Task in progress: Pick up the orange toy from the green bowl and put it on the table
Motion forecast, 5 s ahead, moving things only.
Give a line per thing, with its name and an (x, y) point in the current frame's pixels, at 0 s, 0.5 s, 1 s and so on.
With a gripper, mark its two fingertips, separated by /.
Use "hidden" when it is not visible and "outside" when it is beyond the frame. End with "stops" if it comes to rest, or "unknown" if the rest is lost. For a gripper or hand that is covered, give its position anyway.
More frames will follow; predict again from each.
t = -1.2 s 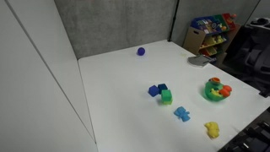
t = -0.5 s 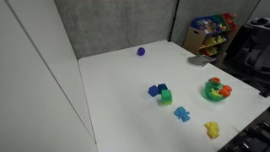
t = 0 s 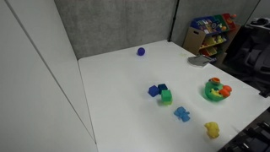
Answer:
gripper: outside/(268, 43) outside/(259, 50) (261, 58)/(251, 63) (252, 67)/(242, 72) (251, 67)/(241, 72) (247, 70)/(237, 76) (245, 81)/(237, 86) (240, 85)/(234, 90) (237, 85)/(230, 90) (232, 85)/(225, 89) (231, 87)/(223, 90)

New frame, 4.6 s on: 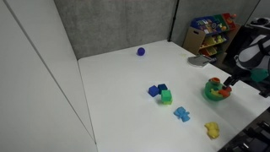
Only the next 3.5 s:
orange toy: (225, 91) (225, 91) (224, 90) (220, 86) (212, 85) (206, 91) (199, 97) (196, 100)
gripper: (232, 86)/(224, 89) (231, 88)/(224, 90) (229, 88)/(225, 89) (226, 84)/(222, 85) (216, 80)/(212, 81) (215, 82)/(207, 85) (224, 76)/(214, 79) (237, 67)/(223, 70)

